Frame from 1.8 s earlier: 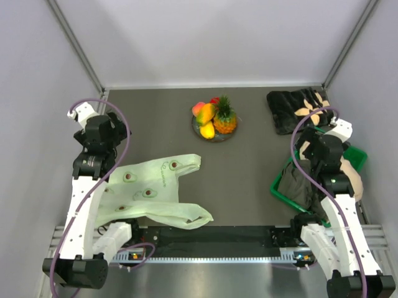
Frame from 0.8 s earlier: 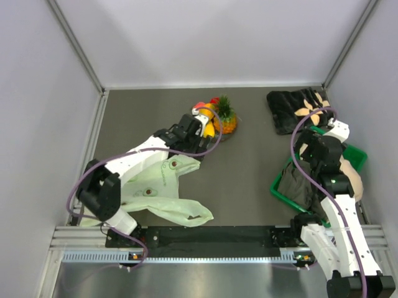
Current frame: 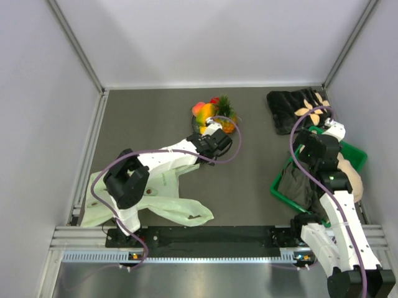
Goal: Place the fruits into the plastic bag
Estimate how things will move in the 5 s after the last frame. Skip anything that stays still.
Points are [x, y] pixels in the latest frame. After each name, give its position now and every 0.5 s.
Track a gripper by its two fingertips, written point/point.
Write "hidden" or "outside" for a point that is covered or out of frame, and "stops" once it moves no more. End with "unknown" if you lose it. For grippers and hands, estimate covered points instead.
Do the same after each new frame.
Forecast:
light green avocado-print plastic bag: [142, 192] [142, 192] [142, 192] [145, 190] [168, 169] [181, 161] [189, 159] [192, 156] [193, 155] [197, 152] [205, 143]
robot's left gripper: [191, 153]/[205, 158] [193, 158]/[201, 161] [193, 162]/[199, 163] [200, 161]/[200, 161] [207, 111]/[207, 111] [207, 103]/[207, 103] [211, 98]/[211, 98] [211, 94]/[211, 94] [210, 93]/[210, 93] [209, 92]/[209, 92] [196, 94]/[210, 86]
robot's right gripper: [294, 143]/[316, 152] [294, 144]/[315, 153] [294, 144]/[316, 154] [295, 143]/[316, 152] [273, 134]/[289, 135] [237, 140]/[248, 134] [219, 125]/[229, 118] [212, 128]/[221, 121] [208, 121]/[217, 115] [207, 124]/[214, 119] [212, 133]/[212, 133]

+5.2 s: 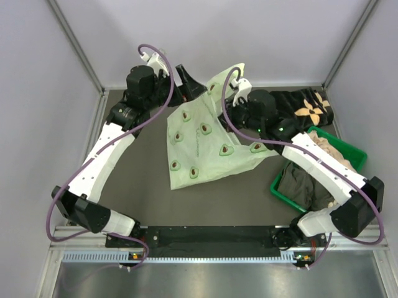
light green avocado-print plastic bag: [208, 140] [215, 140] [215, 141] [215, 144] [215, 142] [210, 136] [208, 138] [204, 138] [201, 141] [197, 147] [197, 153]
robot's left gripper: [188, 94]/[205, 88] [203, 119]/[220, 115] [210, 122]/[225, 117] [219, 120]/[226, 118] [220, 120]/[220, 120] [166, 121]/[166, 121] [156, 123]/[156, 123] [163, 113]/[180, 110] [173, 75]/[188, 82] [193, 95]/[205, 104] [193, 115]/[202, 121]
robot's right gripper: [216, 120]/[216, 120] [220, 120]/[220, 120] [220, 121]/[220, 121] [223, 122]/[223, 122] [224, 124]/[224, 124] [259, 122]/[259, 122] [265, 125]/[265, 125] [252, 125]/[252, 125] [242, 127]/[242, 127] [236, 131]/[236, 131] [235, 132]/[235, 132]

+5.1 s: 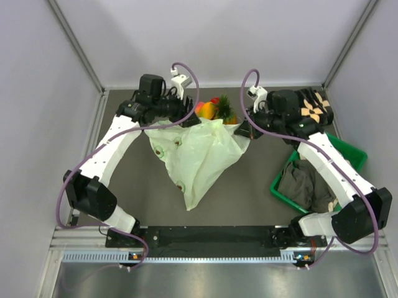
light green avocado-print plastic bag: [197, 154] [193, 150] [163, 132] [162, 128] [163, 128] [163, 125] [165, 126] [167, 127] [169, 131] [175, 138] [169, 133]
robot's left gripper: [193, 118]/[201, 122] [190, 120]/[190, 120] [148, 95]/[148, 95] [141, 95]/[141, 95] [147, 93]/[147, 93] [157, 94]/[157, 94] [166, 96]/[166, 96] [167, 96]/[167, 96] [157, 95]/[157, 95] [160, 94]/[160, 94] [163, 98]/[163, 98]
robot's right gripper: [235, 132]/[235, 132] [225, 124]/[225, 123] [197, 113]/[207, 108] [200, 123]/[211, 117] [208, 131]/[222, 121] [182, 120]/[192, 105] [173, 112]/[185, 95] [175, 116]/[179, 108] [197, 139]/[199, 136] [213, 167]/[219, 154] [222, 158]/[234, 139]

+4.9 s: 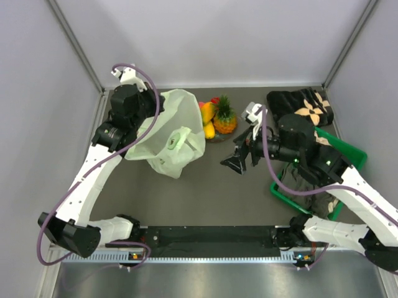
light green avocado-print plastic bag: [170, 134] [165, 122] [161, 105] [158, 105] [162, 117] [163, 118] [163, 120] [161, 120] [159, 122] [161, 121] [163, 122]
pineapple: [225, 117] [225, 117] [225, 117] [225, 117] [225, 117] [225, 117] [225, 117] [225, 117] [226, 116] [226, 110] [226, 96]
robot's left gripper: [163, 98]/[163, 98] [151, 80]/[151, 80] [144, 70]/[144, 70] [138, 73]/[138, 73] [143, 82]/[143, 82] [142, 87]/[142, 87] [142, 90]/[142, 90] [144, 91]/[144, 91] [148, 100]/[148, 100] stops
robot's right gripper: [221, 160]/[233, 141] [230, 122]/[246, 117] [225, 103]/[238, 103] [225, 100]/[234, 100] [224, 104]/[231, 105] [223, 105]/[229, 106] [224, 105]/[227, 106] [227, 104]/[227, 104] [228, 103]/[228, 103] [230, 100]/[230, 100] [233, 84]/[233, 84]

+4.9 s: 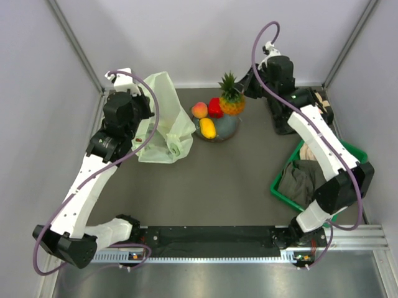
light green avocado-print plastic bag: [163, 122] [167, 123] [168, 124] [166, 125] [168, 126] [171, 128] [169, 129] [166, 127] stops
pineapple: [231, 96] [183, 90] [171, 113] [170, 128] [169, 133] [173, 135] [172, 136] [170, 136] [170, 136] [169, 136] [167, 138]
robot's right gripper: [235, 86]/[235, 86] [193, 80]/[193, 80] [170, 103]/[170, 103] [170, 118]/[170, 118] [168, 122]/[168, 122] [170, 127]/[170, 127] [159, 130]/[170, 124] [193, 146]/[203, 136] [202, 154]/[211, 148] [196, 150]/[202, 146] [196, 140]/[196, 140]

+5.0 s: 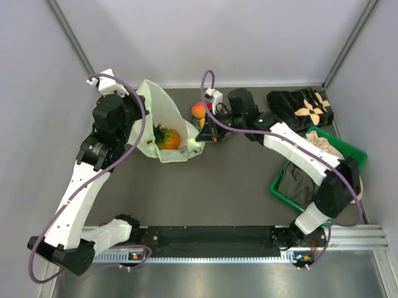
light green avocado-print plastic bag: [164, 125] [200, 146] [218, 156] [220, 158] stops
pineapple: [167, 138] [214, 177] [230, 189] stops
orange-green mango: hidden hidden [180, 125] [180, 125] [181, 124] [181, 124] [180, 125] [179, 126] [174, 118] [189, 86] [234, 97]
robot's left gripper: [143, 97]/[143, 97] [148, 98]/[148, 98] [164, 109]/[181, 105] [125, 96]/[142, 84] [160, 120]/[173, 112] [171, 122]/[184, 114] [176, 129]/[187, 122] [175, 130]/[186, 124] [170, 121]/[181, 116] [177, 83]/[191, 82] [228, 97]/[242, 102]
robot's right gripper: [196, 139]/[196, 139] [227, 111]/[227, 111] [253, 125]/[253, 125] [268, 124]/[268, 124] [262, 125]/[262, 125] [260, 124]/[260, 124] [258, 123]/[258, 123] [259, 124]/[259, 124] [261, 126]/[261, 126] [260, 128]/[260, 128] [265, 128]/[265, 128]

